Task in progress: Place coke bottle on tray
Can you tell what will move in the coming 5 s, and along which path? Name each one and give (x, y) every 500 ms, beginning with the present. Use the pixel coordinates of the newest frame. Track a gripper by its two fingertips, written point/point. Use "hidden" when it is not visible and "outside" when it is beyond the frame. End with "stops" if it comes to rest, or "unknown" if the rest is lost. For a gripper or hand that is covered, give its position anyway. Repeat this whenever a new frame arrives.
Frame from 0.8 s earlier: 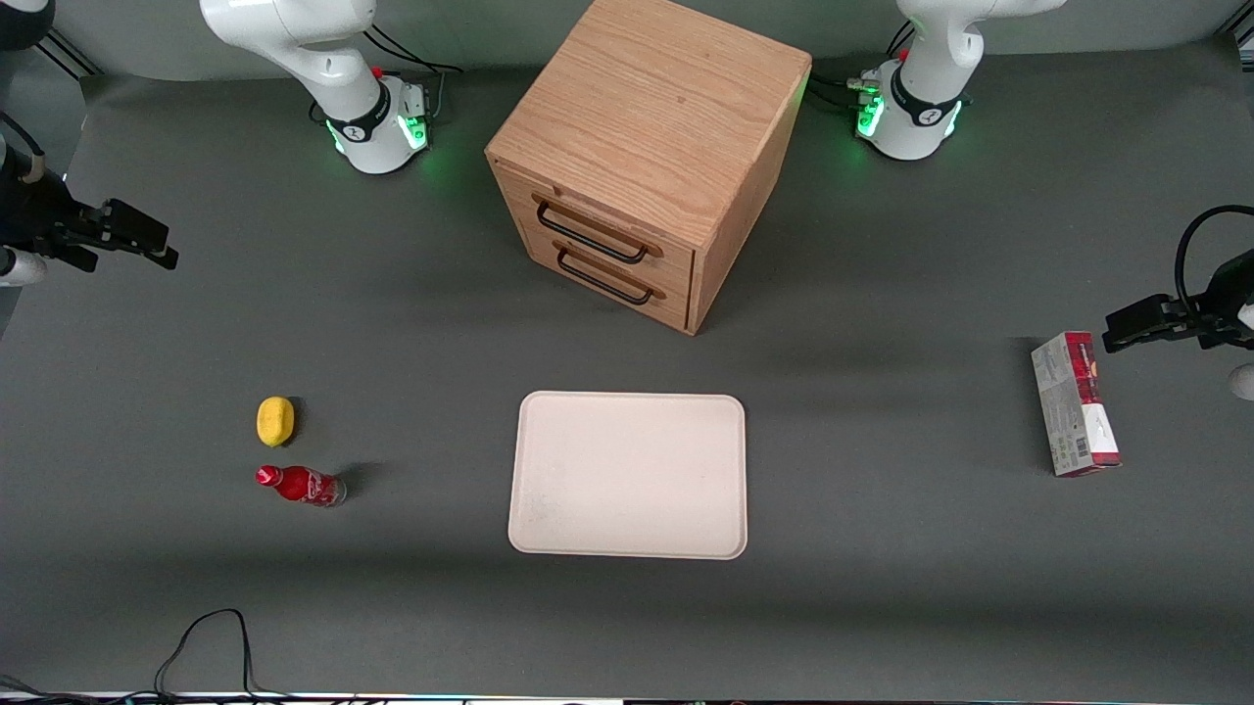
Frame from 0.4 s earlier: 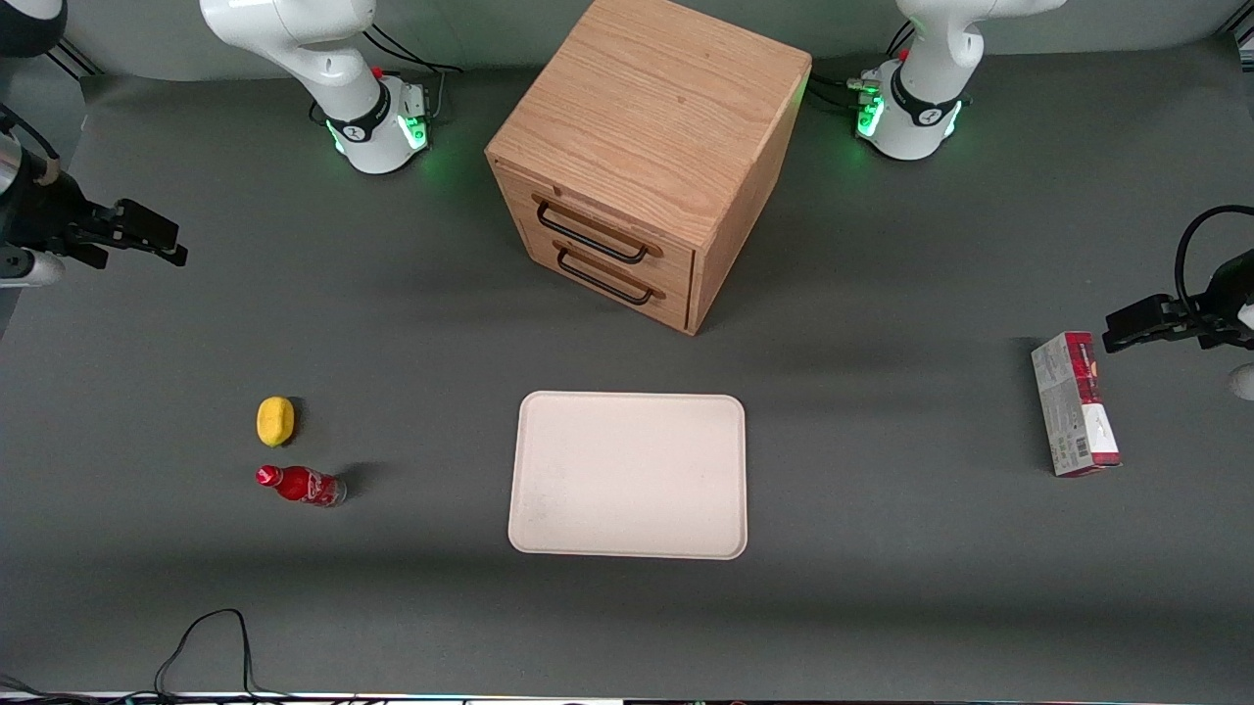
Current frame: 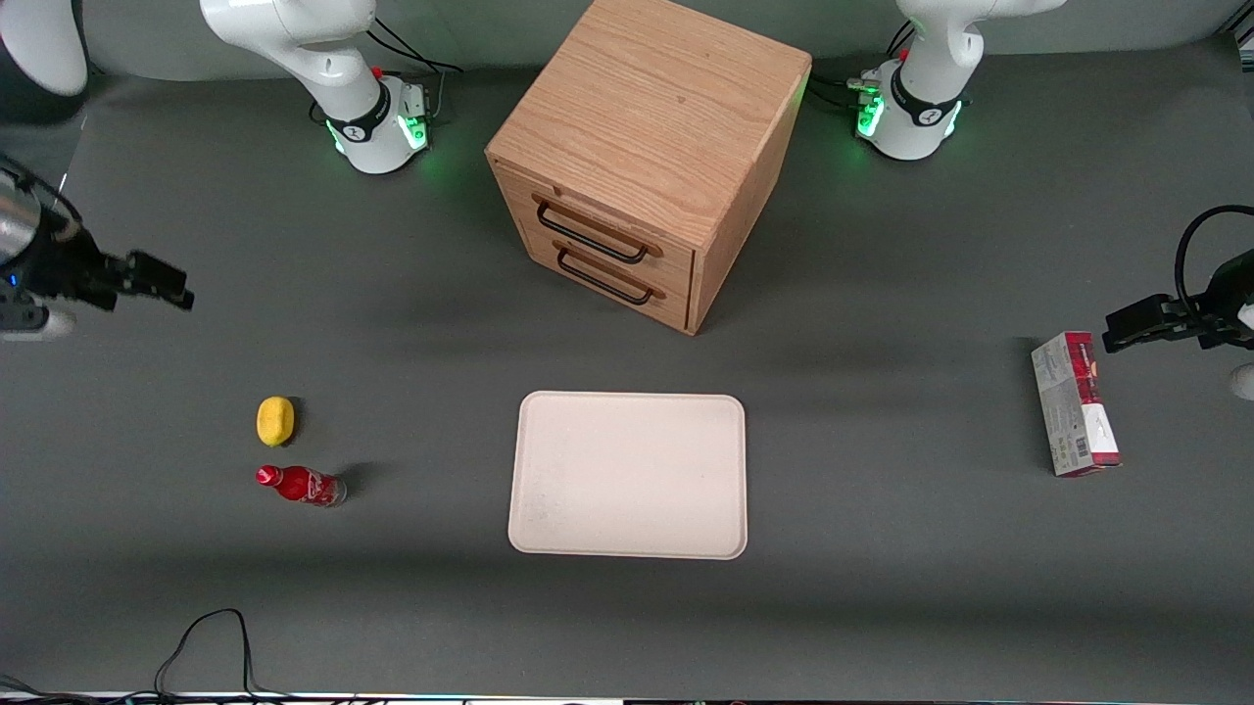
red coke bottle: (304, 484) (304, 484) (304, 484) (304, 484) (300, 483) (318, 475) (388, 455) (456, 440) (493, 476) (527, 509) (527, 509)
gripper: (120, 307)/(190, 306) (186, 432)/(249, 429) (243, 479)/(301, 474) (260, 481)/(312, 476) (277, 481)/(297, 479) (228, 461)/(251, 461) (252, 395)/(276, 399) (427, 432)/(449, 438) (493, 490)/(513, 496) (498, 495)/(522, 502) (458, 494)/(514, 512)

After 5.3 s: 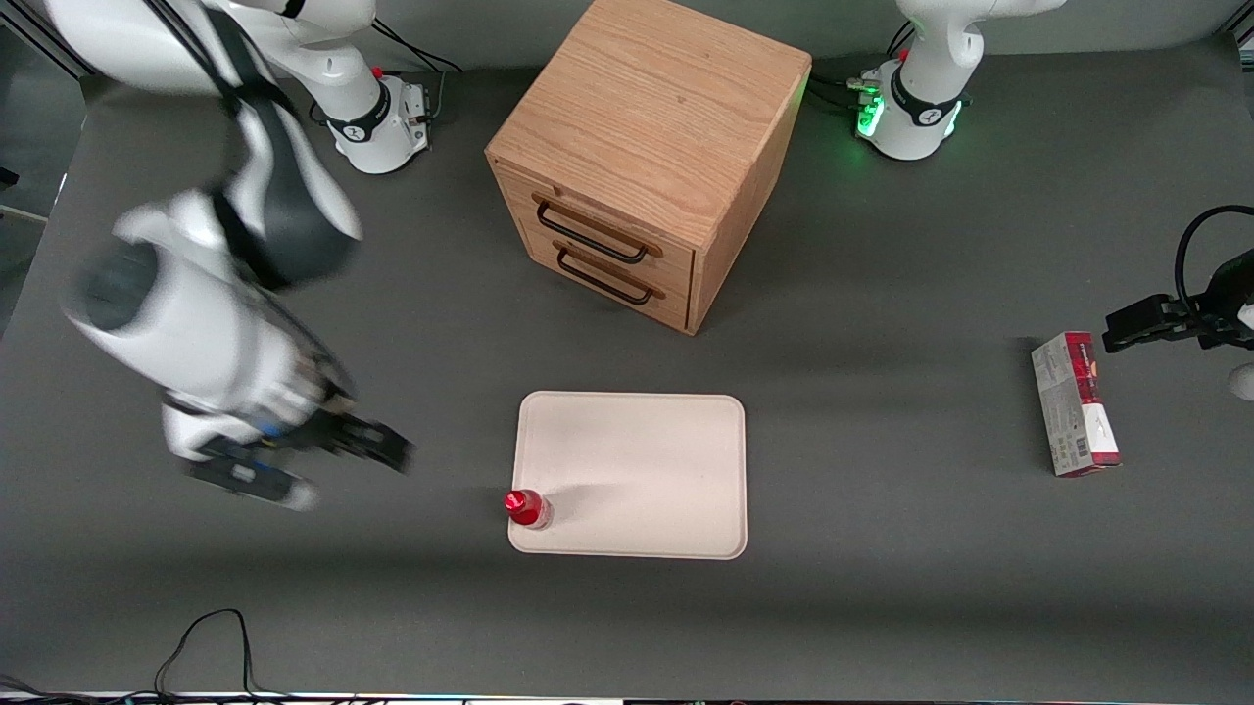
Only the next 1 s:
gripper: (342, 449)/(402, 465) (175, 301)/(241, 308) (154, 261)/(224, 267)

